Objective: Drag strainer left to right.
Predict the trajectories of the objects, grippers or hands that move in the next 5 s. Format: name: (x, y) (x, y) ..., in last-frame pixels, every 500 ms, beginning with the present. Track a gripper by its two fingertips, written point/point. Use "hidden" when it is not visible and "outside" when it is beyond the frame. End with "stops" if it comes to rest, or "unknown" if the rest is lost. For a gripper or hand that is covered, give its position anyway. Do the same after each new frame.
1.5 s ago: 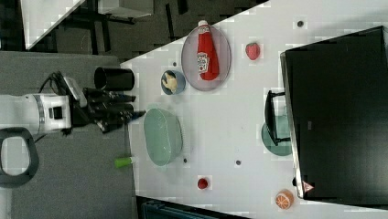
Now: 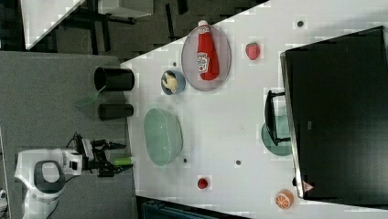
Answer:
green oval strainer: (163, 137) (163, 137) (163, 137) (164, 136) (166, 136) (175, 135) (189, 133) (204, 131) (218, 130) (233, 129) (234, 131)
black robot gripper: (126, 146)/(133, 165) (143, 139)/(149, 160) (160, 131)/(164, 155) (168, 128)/(171, 152) (170, 128)/(173, 152) (180, 120)/(182, 147) (197, 120)/(197, 148) (213, 117)/(214, 146) (228, 114)/(230, 144) (248, 113)/(248, 145) (236, 120)/(237, 148)

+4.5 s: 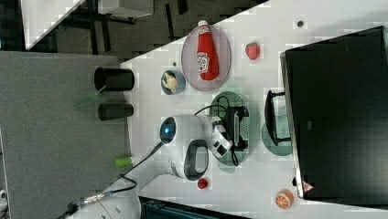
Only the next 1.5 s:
black robot gripper: (248, 113)/(247, 145) (239, 120)/(239, 147) (172, 121)/(180, 150) (135, 122)/(147, 151)

